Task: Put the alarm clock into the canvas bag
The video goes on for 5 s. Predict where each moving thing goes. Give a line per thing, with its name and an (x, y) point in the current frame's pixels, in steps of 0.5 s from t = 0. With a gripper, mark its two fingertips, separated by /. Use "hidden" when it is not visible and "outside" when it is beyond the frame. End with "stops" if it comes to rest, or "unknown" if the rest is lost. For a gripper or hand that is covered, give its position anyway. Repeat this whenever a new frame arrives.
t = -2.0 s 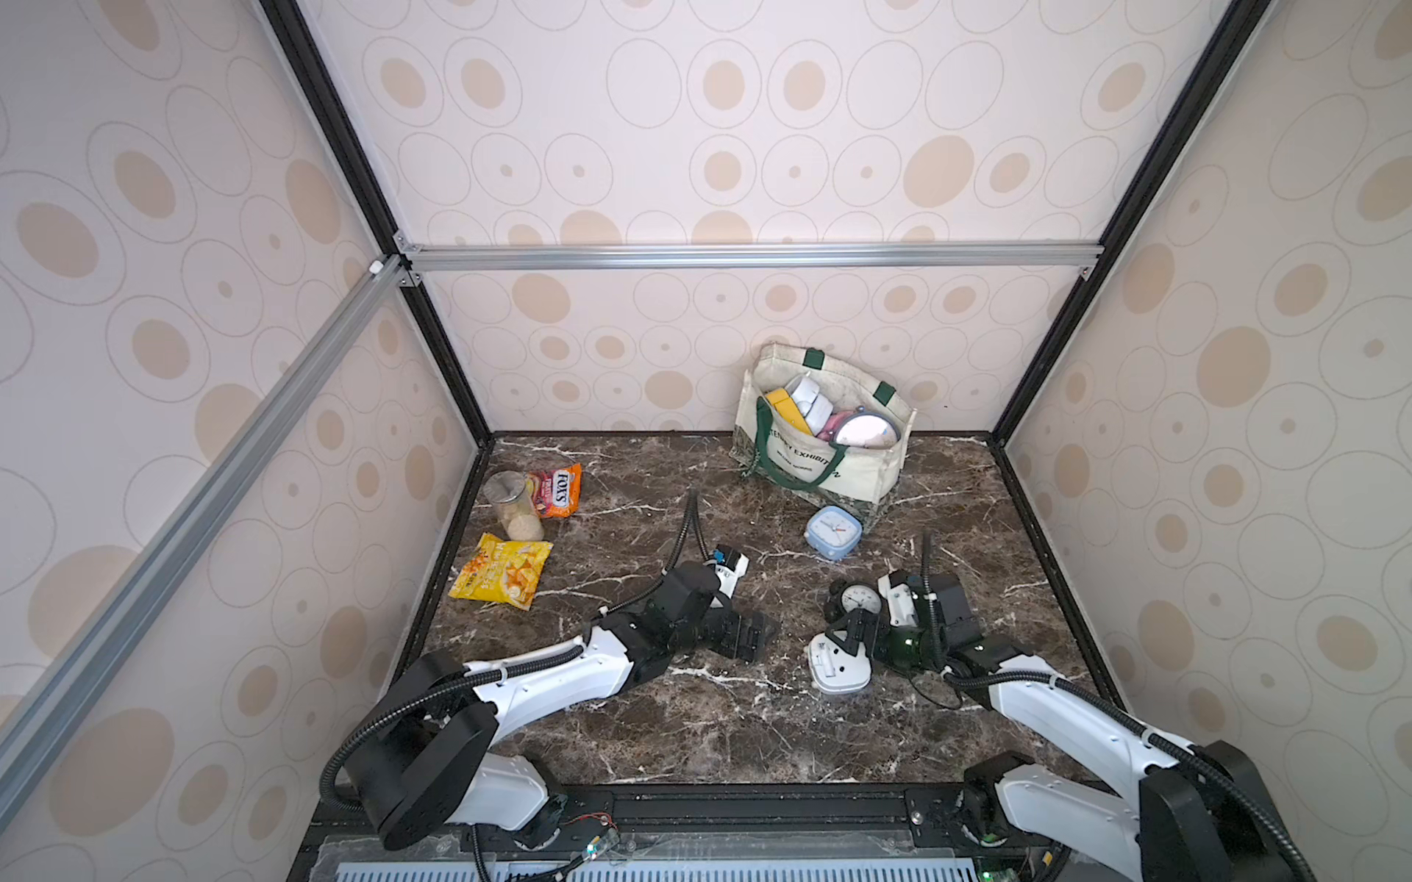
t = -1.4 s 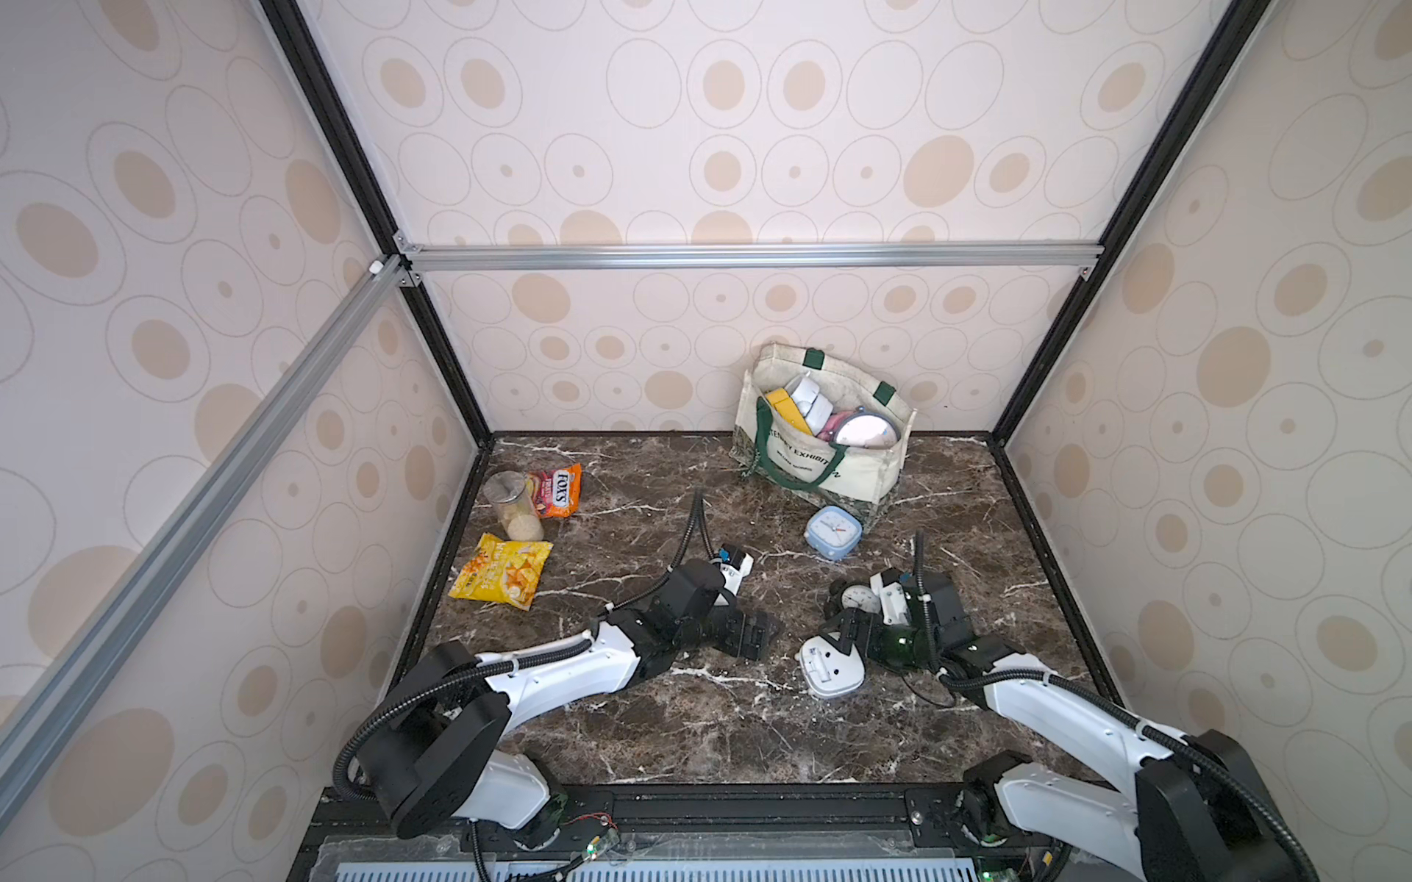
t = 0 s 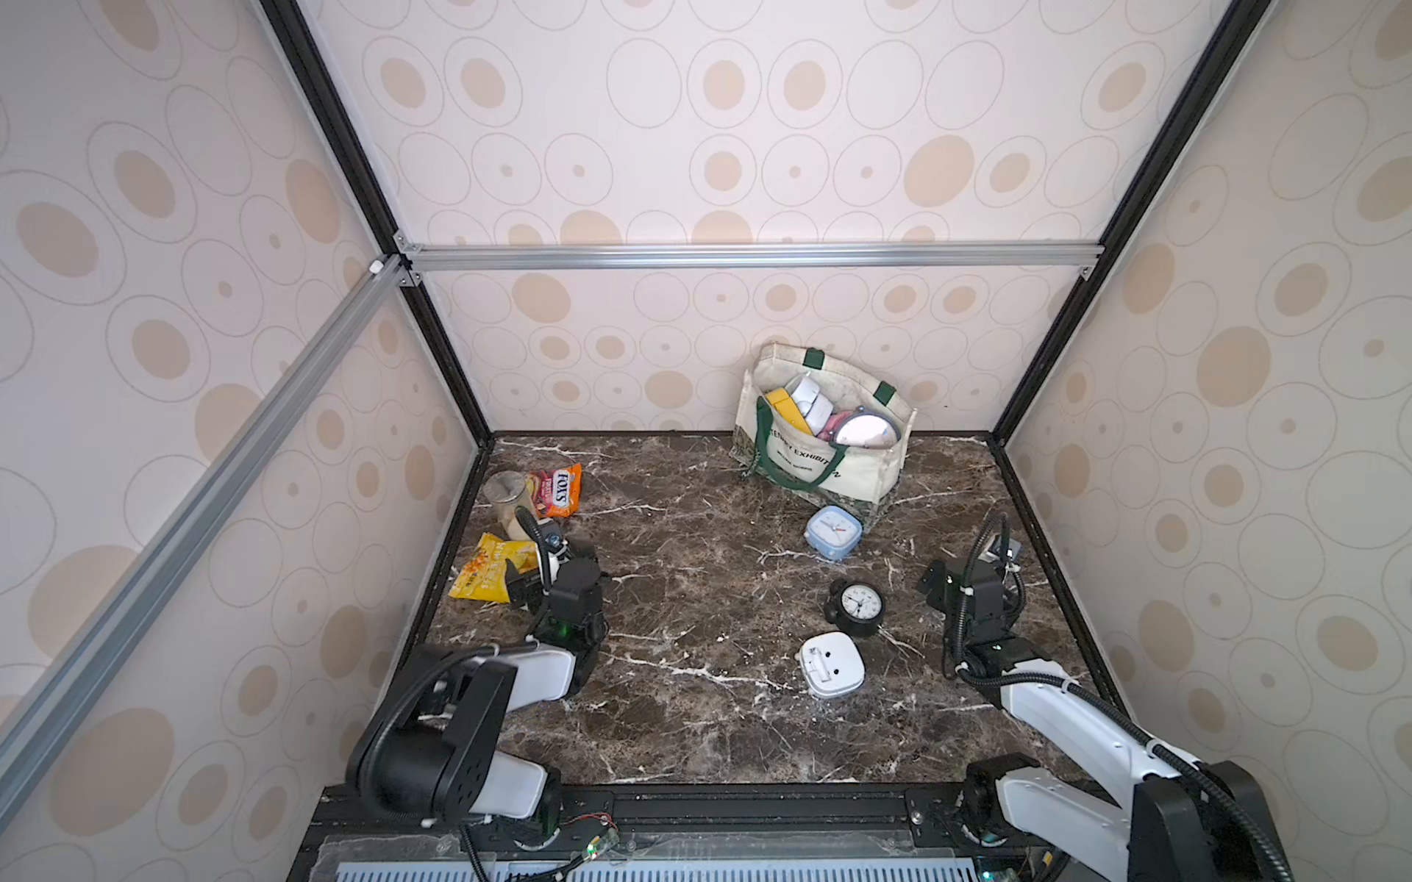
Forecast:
white square alarm clock: (832, 664) (832, 664) (832, 664) (832, 664) (832, 664) (832, 664) (829, 661) (817, 645) (811, 631) stops
robot's left gripper: (509, 562)/(565, 542) (517, 558)/(576, 541) (662, 526)/(717, 535) (802, 614)/(830, 665) (833, 638)/(848, 697) (827, 631)/(846, 688) (826, 635)/(845, 688) (800, 625)/(830, 677) (797, 610)/(831, 662) stops
robot's right gripper: (942, 561)/(999, 590) (947, 551)/(1007, 579) (901, 596)/(947, 619) (873, 627)/(911, 651) (878, 630)/(916, 654) (874, 630)/(912, 654) (874, 629)/(911, 653) (860, 611)/(891, 625) (815, 617)/(841, 623) (809, 622)/(826, 624) (806, 625)/(820, 627)

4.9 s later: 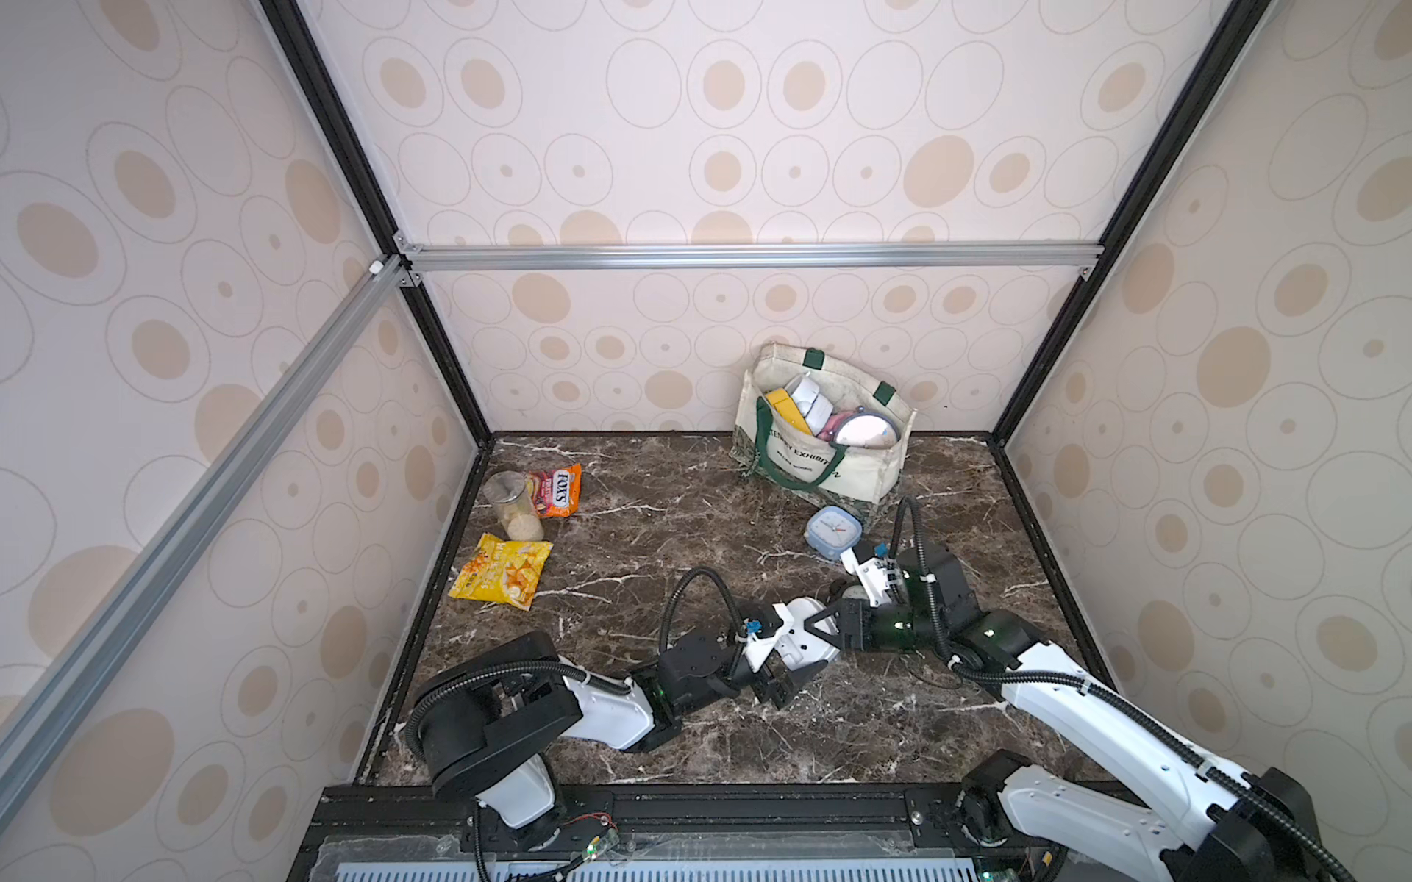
white square alarm clock: (805, 633) (819, 590) (830, 476) hidden hidden (837, 378) (838, 387) stops
robot's left gripper: (791, 611)/(825, 663) (786, 594)/(826, 646) (686, 542)/(747, 565) (634, 569)/(695, 586) (631, 581)/(691, 597) (637, 583)/(696, 599) (646, 588)/(704, 603) (686, 573)/(743, 594) (768, 588)/(816, 618) (763, 600)/(812, 623) (762, 602)/(812, 624)
robot's right gripper: (806, 625)/(821, 627) (810, 610)/(825, 610) (822, 479)/(846, 472) (783, 390)/(800, 375) (782, 377)/(797, 363) (835, 381)/(853, 372) (808, 395)/(854, 372) (833, 441)/(889, 432) (887, 563)/(943, 570) (847, 600)/(898, 608) (831, 597)/(880, 605)

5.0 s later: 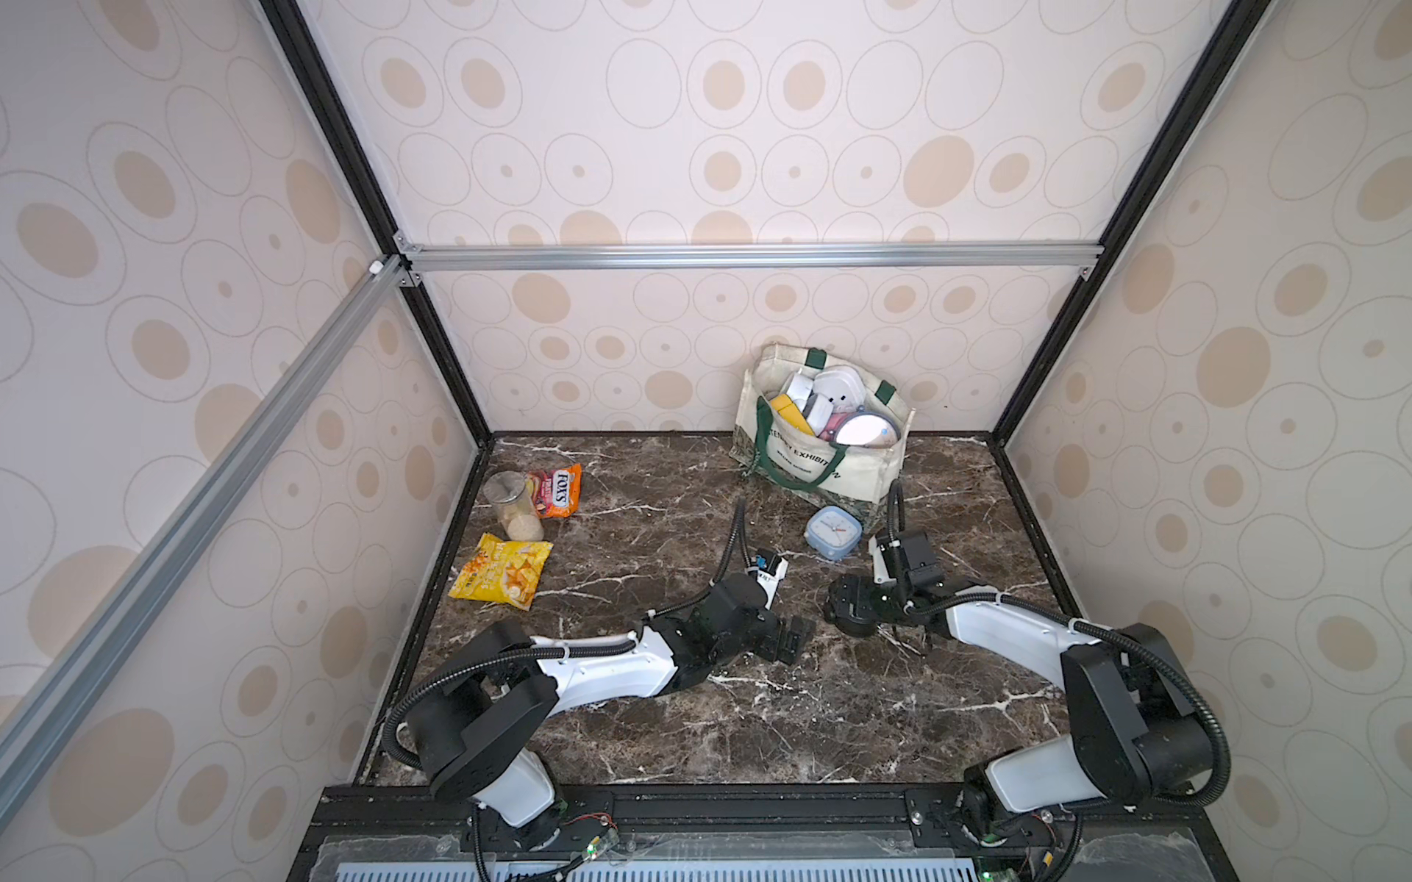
black round alarm clock: (856, 606) (845, 603) (837, 600) (832, 598) (822, 567) (819, 483) (824, 403) stops
light blue square alarm clock: (832, 531) (832, 531) (832, 531) (832, 531) (832, 531) (832, 531) (832, 531) (832, 531) (824, 531) (815, 531) (791, 528)
robot's left gripper: (762, 602)/(812, 624) (757, 595)/(802, 605) (785, 597)/(809, 597) (805, 589)/(808, 589) (805, 574)/(807, 574) (799, 480)/(801, 480) (807, 392)/(808, 391) (792, 383)/(828, 379) (726, 385)/(774, 387) (672, 489)/(718, 498) (657, 513)/(705, 520)
robot's right gripper: (831, 597)/(880, 605) (826, 598)/(869, 602) (821, 588)/(859, 592) (818, 593)/(855, 596) (819, 579)/(862, 581) (838, 566)/(886, 566) (837, 579)/(886, 581) (845, 587)/(898, 592) (827, 546)/(879, 556) (817, 527)/(864, 535) (760, 545)/(802, 545)

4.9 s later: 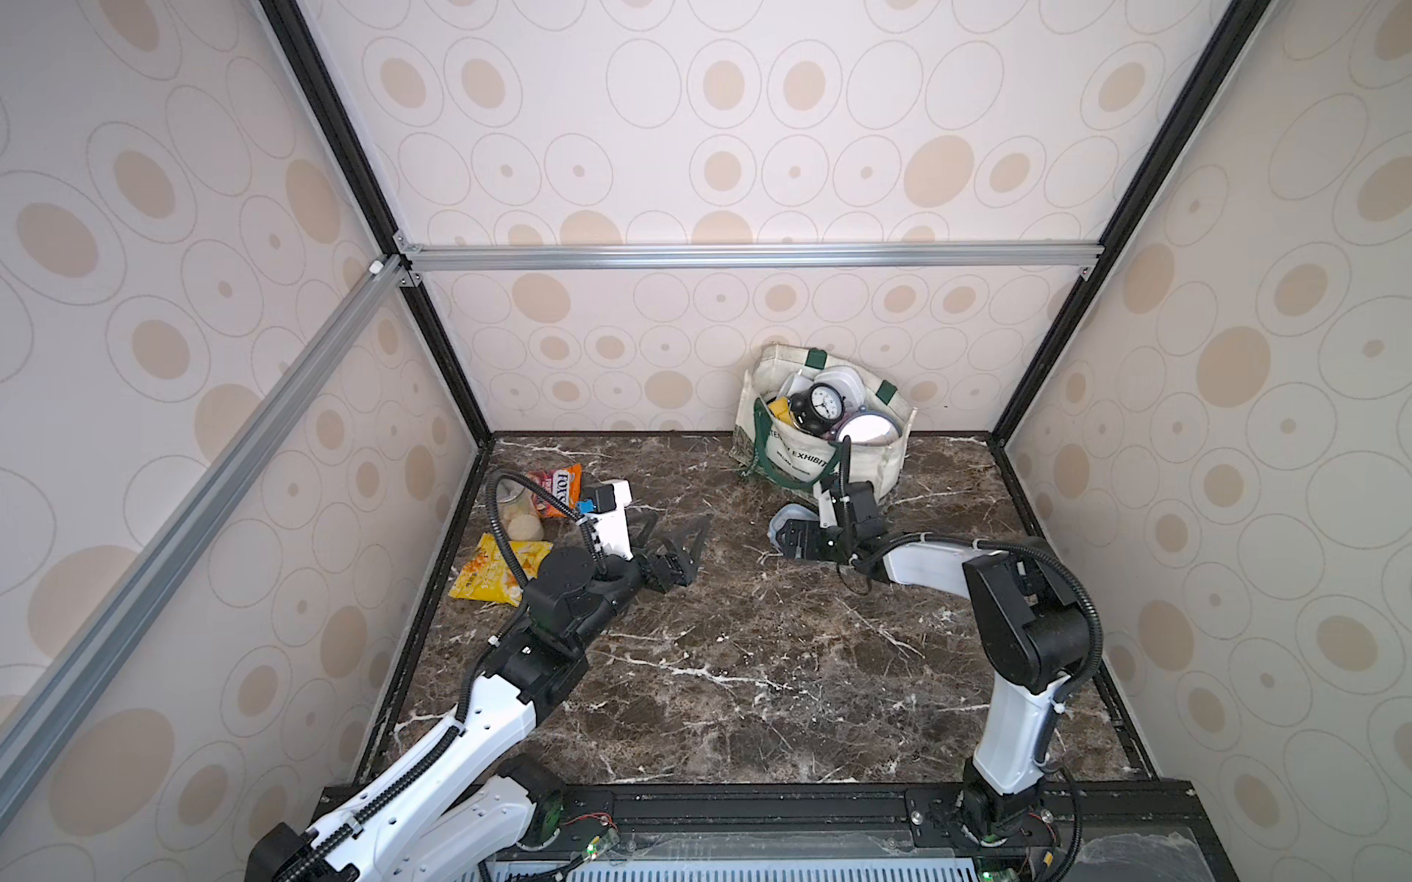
light blue square alarm clock: (794, 529) (779, 525) (780, 526) (781, 528) (783, 529) (785, 530) (786, 531) (785, 533) (783, 556) (790, 571) (797, 571)
robot's left gripper: (657, 513)/(705, 520) (674, 528)/(723, 533) (749, 533)/(798, 545) (763, 506)/(805, 531) (762, 502)/(802, 528) (765, 519)/(803, 545) (768, 517)/(805, 541) (771, 517)/(808, 540) (755, 543)/(795, 571) (771, 560)/(808, 600) (779, 561)/(815, 603)
robot's right gripper: (776, 537)/(819, 540) (775, 556)/(816, 555) (842, 564)/(890, 573) (848, 585)/(895, 593) (847, 591)/(893, 601) (842, 596)/(886, 607) (843, 598)/(887, 609) (843, 597)/(888, 609) (838, 575)/(879, 586) (806, 558)/(836, 564) (802, 566)/(824, 572)

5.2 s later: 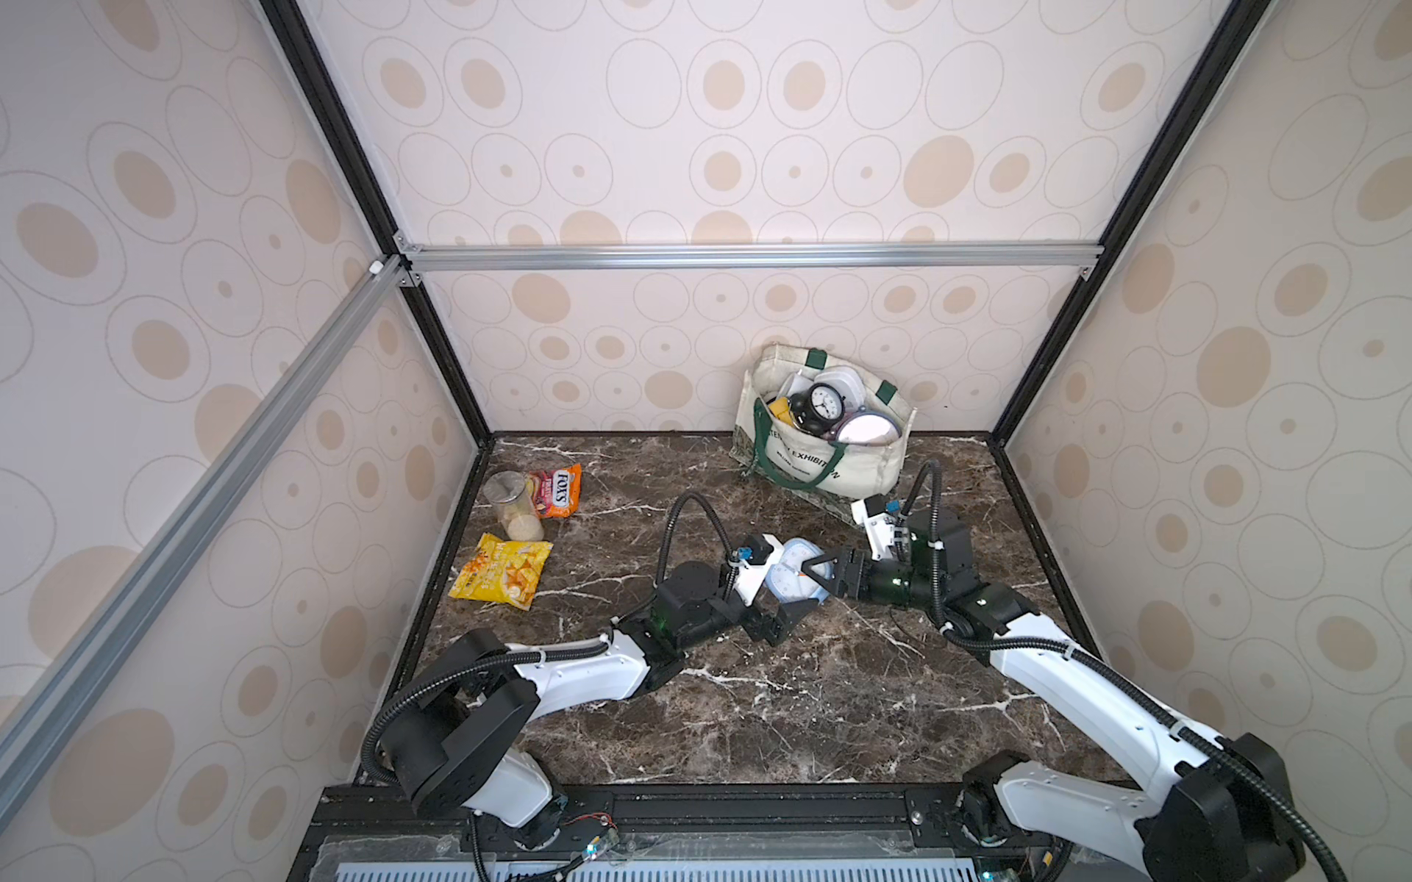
white square alarm clock: (838, 390) (838, 390) (838, 390) hidden hidden hidden hidden (838, 390) (837, 392) (834, 395) (850, 442)
black round alarm clock: (819, 408) (819, 408) (819, 408) hidden hidden hidden hidden (825, 406) (823, 409) (821, 412) (821, 456)
light blue square alarm clock: (797, 571) (799, 573) (815, 518) (775, 392) (786, 360) (785, 369) (782, 380) (781, 381) (780, 383) (779, 386) (797, 413)
cream canvas bag with green handles: (823, 437) (823, 437) (823, 437) (823, 437) (823, 437) (823, 437) (823, 437) (823, 437) (822, 438) (821, 441) (823, 478)
robot's left gripper: (781, 560)/(816, 603) (783, 561)/(819, 605) (736, 531)/(785, 557) (673, 541)/(726, 557) (652, 549)/(706, 564) (652, 553)/(706, 567) (656, 558)/(709, 570) (667, 561)/(718, 569) (665, 558)/(715, 565) (663, 562)/(714, 568) (690, 530)/(743, 533)
robot's right gripper: (803, 566)/(820, 571) (807, 569)/(820, 573) (823, 517)/(839, 523) (769, 385)/(787, 393) (777, 340)/(796, 348) (773, 347)/(803, 361) (763, 365)/(804, 376) (868, 395)/(915, 412) (894, 434)/(923, 451) (889, 457)/(890, 458) (845, 519)/(846, 520)

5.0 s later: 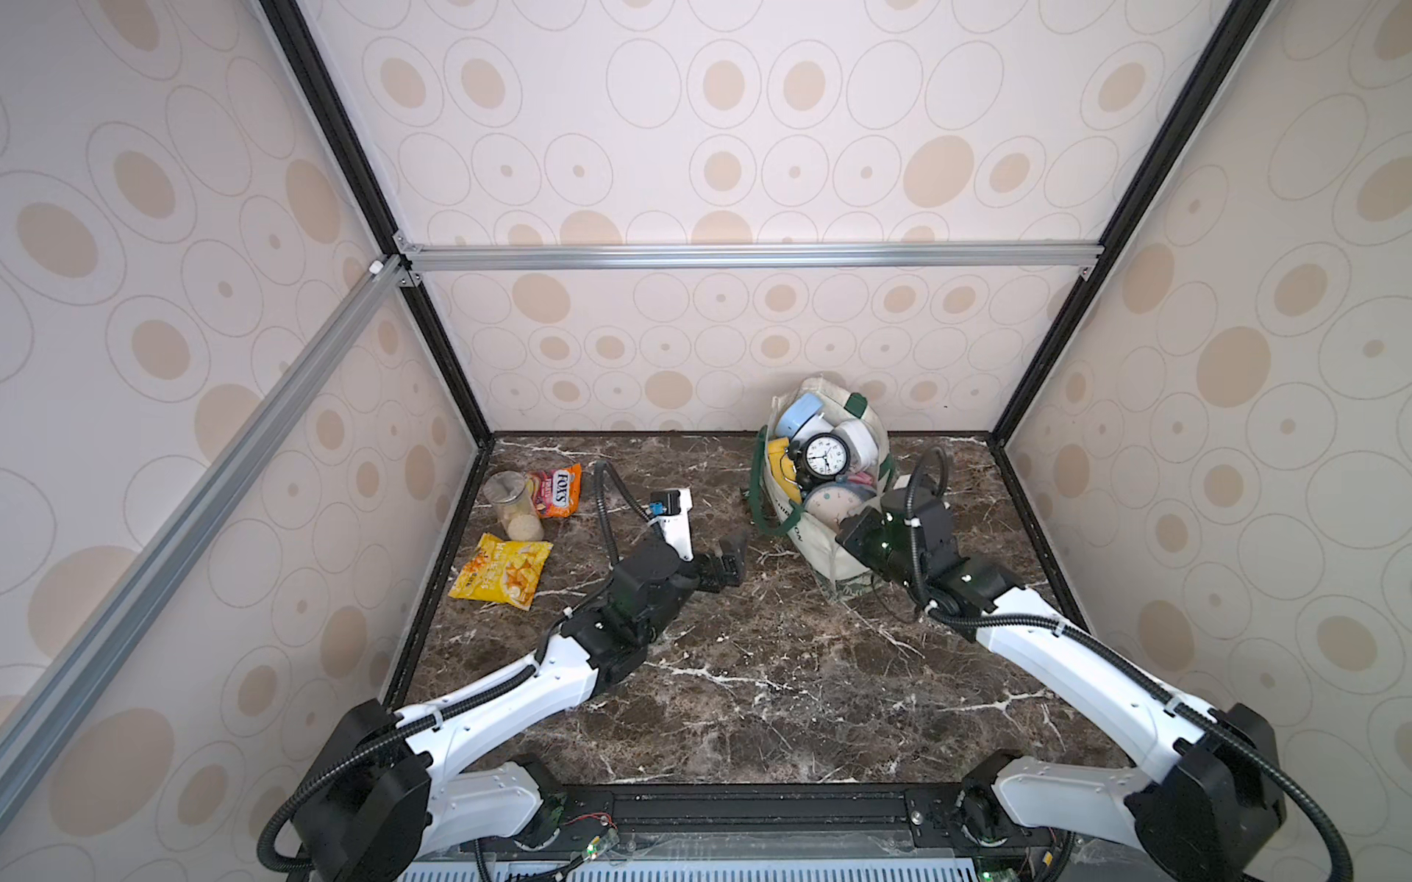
white square alarm clock: (852, 445) (856, 478) (858, 478) (855, 481) (838, 492) (832, 501) (830, 501) (833, 508) (826, 515) (814, 527) (812, 525)
black round alarm clock: (821, 459) (819, 490) (821, 490) (813, 489) (783, 498) (766, 503) (766, 505) (770, 511) (759, 510) (743, 538) (741, 538)
light blue square alarm clock: (799, 415) (803, 443) (805, 443) (799, 445) (781, 452) (772, 456) (768, 459) (774, 459) (768, 461) (758, 487) (755, 487)
cream canvas bag with green handles: (823, 481) (825, 516) (827, 516) (822, 518) (797, 527) (785, 531) (785, 531) (792, 539) (780, 540) (774, 558) (774, 558)
robot's left gripper: (692, 526)/(746, 529) (731, 502)/(779, 502) (755, 497)/(780, 494) (760, 497)/(761, 496) (722, 503)/(724, 503) (707, 503)/(709, 503) (716, 502)/(718, 502) (750, 495)/(752, 496) (705, 480)/(707, 481) (713, 519)/(715, 519) (713, 520)/(715, 520)
robot's right gripper: (843, 523)/(844, 525) (831, 558)/(833, 560) (835, 559)/(837, 560) (851, 514)/(905, 522) (869, 503)/(916, 511) (858, 492)/(890, 501) (847, 495)/(849, 495) (849, 508)/(851, 509) (845, 501)/(847, 502) (830, 520)/(832, 521) (829, 519)/(831, 519)

